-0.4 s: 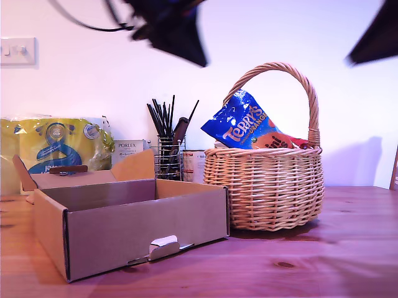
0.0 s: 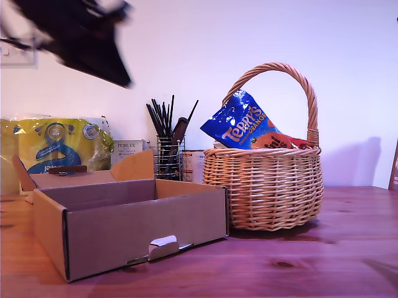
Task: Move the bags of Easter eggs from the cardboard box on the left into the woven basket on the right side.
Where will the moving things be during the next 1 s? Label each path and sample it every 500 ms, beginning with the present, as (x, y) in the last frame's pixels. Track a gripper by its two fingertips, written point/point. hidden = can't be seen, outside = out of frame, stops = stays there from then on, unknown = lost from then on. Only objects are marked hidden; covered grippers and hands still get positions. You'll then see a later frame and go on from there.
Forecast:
left gripper: (127, 88)/(132, 83) (47, 45)/(51, 40) (19, 46)/(24, 41)

